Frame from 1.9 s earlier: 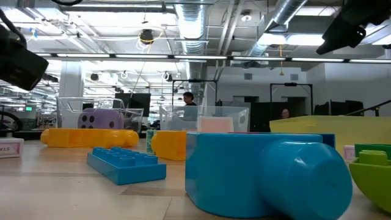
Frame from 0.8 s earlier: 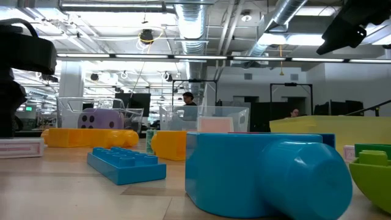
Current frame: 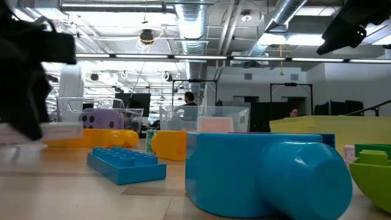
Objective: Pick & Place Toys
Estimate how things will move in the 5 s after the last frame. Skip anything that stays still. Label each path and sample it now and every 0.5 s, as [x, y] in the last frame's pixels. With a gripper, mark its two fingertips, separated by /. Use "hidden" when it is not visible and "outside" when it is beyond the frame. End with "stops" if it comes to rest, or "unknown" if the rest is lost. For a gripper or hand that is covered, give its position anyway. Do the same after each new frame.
red playing card box: [34, 133] [98, 79] [116, 43] [119, 42] [123, 40] [132, 30] [155, 46] [180, 70] [215, 51] [220, 47] [212, 73]
robot's left gripper: [47, 134]/[36, 136] [110, 94]/[101, 71] [130, 65]/[122, 20] [128, 67]/[129, 21] [131, 66]/[133, 18] [143, 53]/outside [146, 54]/outside [133, 48]/outside [127, 20]/outside outside [158, 10]/outside
robot's right gripper: [323, 40]/[318, 53] [312, 27]/[303, 39] [252, 3]/[241, 6] outside [148, 15]/[143, 8] [150, 26]/[145, 18] [150, 24]/[148, 21] [175, 55]/[173, 52] [221, 58]/[220, 56] [226, 41]/[226, 42] [212, 71]/[211, 73]

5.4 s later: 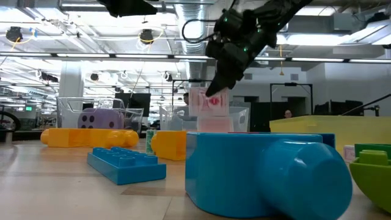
red playing card box: [209, 101] [213, 114] [219, 122] [219, 125] stops
robot's left gripper: [157, 11]/outside [157, 14]/[159, 1] [157, 15]/[159, 1] [157, 15]/[159, 1] [156, 15]/[159, 2] [156, 16]/[159, 3] [156, 16]/[159, 3] [157, 13]/outside [142, 35]/[153, 29] [92, 100]/[99, 100] [77, 121]/[88, 122]
robot's right gripper: [208, 96]/[208, 97] [212, 109]/[212, 111] [218, 117]/[218, 118] [218, 118]/[218, 120] [219, 91]/[219, 95] [250, 35]/[244, 44] outside/[290, 2] outside stops

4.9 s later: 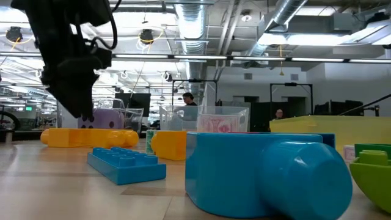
yellow sloped toy block: [68, 137] [68, 137] [68, 137] [69, 137] [94, 93] [170, 102] [208, 123] [180, 136] stops
yellow two-stud toy block: [114, 139] [114, 139] [114, 139] [114, 139] [126, 140] [131, 140] [131, 140] [131, 140] [131, 140] [120, 139] [110, 140]
robot's left gripper: [79, 118]/[88, 119] [72, 127]/[83, 129] [59, 139]/[68, 142] [56, 141]/[62, 144] [88, 109]/[88, 100] [132, 45]/[116, 20] [154, 26]/[150, 17] [152, 75]/[149, 68] [151, 125]/[150, 126] [131, 137]/[130, 132] [143, 107]/[138, 100]

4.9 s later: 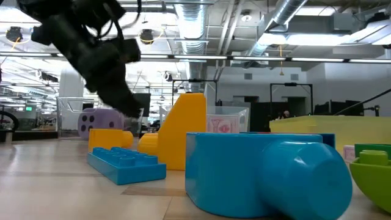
yellow two-stud toy block: [110, 140] [110, 140] [111, 139] [108, 140] [106, 141] [105, 141] [94, 140] [77, 140] [59, 139] [52, 139] [52, 139]
robot's left gripper: [138, 119]/[138, 113] [134, 99]/[113, 102] [126, 131]/[98, 141] [127, 133]/[102, 140] [140, 102]/[113, 91] [110, 123]/[93, 116] [94, 128]/[96, 105] [59, 128]/[29, 113] [74, 97]/[54, 81] [66, 113]/[60, 122] [62, 102]/[75, 108]

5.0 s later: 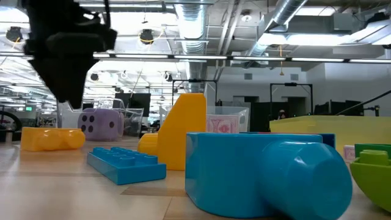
yellow two-stud toy block: [52, 139] [52, 139] [52, 139] [71, 117] [95, 89] [124, 9] hidden hidden hidden hidden hidden
robot's left gripper: [62, 102]/[75, 108] [47, 124]/[64, 130] [36, 143]/[50, 150] [44, 143]/[54, 148] [67, 132]/[72, 130] [133, 14]/outside outside outside outside outside outside

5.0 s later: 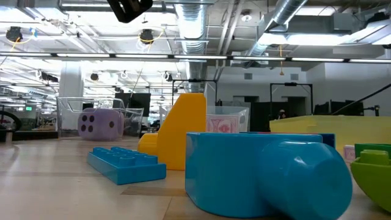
yellow two-stud toy block: hidden hidden hidden hidden [268, 12] [293, 37] [292, 64] [291, 90] [290, 104] [290, 111] [290, 115]
robot's left gripper: outside outside outside [165, 15]/outside [167, 13]/outside [202, 9]/outside [207, 8]/outside [207, 9]/outside [206, 10]/outside outside outside
robot's right gripper: outside outside outside outside [271, 11]/[262, 15] [291, 37]/[293, 39] [297, 65]/[303, 64] [286, 90]/[293, 89] [284, 106]/[292, 106] [288, 116]/[297, 116] [287, 116]/[296, 117]

